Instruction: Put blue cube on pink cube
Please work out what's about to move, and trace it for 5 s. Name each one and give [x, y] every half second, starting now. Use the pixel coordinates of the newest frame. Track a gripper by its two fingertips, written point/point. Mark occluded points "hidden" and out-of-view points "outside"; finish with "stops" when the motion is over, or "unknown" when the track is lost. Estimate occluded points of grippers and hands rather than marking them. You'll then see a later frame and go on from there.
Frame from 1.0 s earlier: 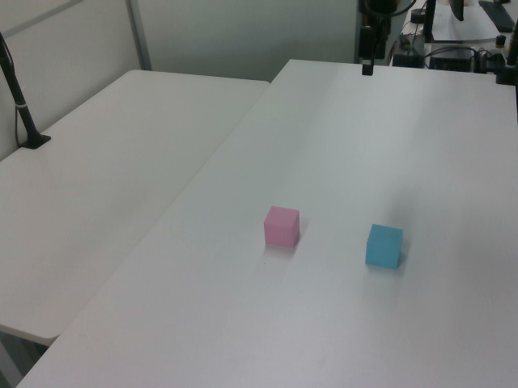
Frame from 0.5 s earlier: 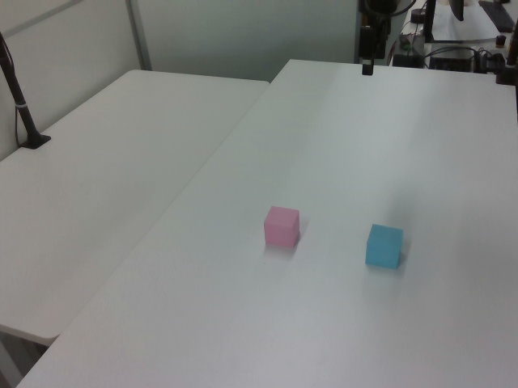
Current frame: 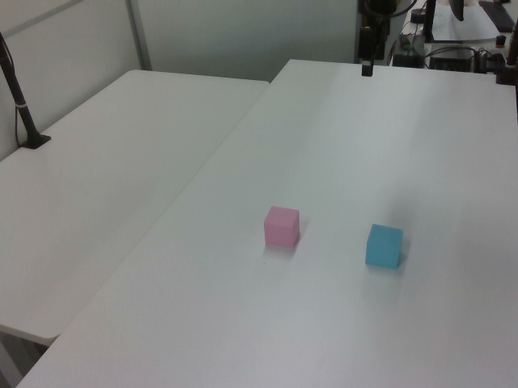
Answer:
blue cube: [384, 246] [384, 246] [384, 246] [384, 246] [384, 246] [384, 246] [384, 246] [384, 246] [383, 248] [381, 240] [386, 186]
gripper: [378, 61]/[367, 77] [371, 77]/[362, 95] [373, 104]/[366, 126] [397, 128]/[392, 151] [402, 189]/[393, 214] [400, 217]/[392, 245] [395, 222]/[388, 250] [390, 228]/[382, 256] [389, 242]/[383, 263] [385, 238]/[380, 256] [393, 185]/[388, 203]

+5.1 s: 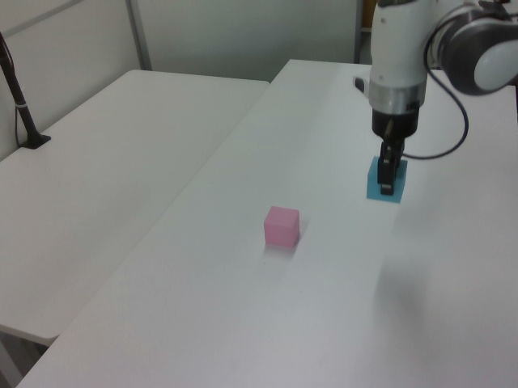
blue cube: [387, 179] [378, 140] [336, 132] [302, 154] [285, 180] [281, 194] [281, 202] stops
gripper: [392, 176]/[387, 194] [384, 139]/[379, 156] [344, 121]/[335, 134] [310, 151]/[300, 166] [291, 177]/[282, 192] [287, 190]/[278, 205] [288, 199]/[281, 214] [285, 200]/[278, 216] [287, 195]/[276, 219] [286, 190]/[276, 214] [313, 120]/[302, 141]

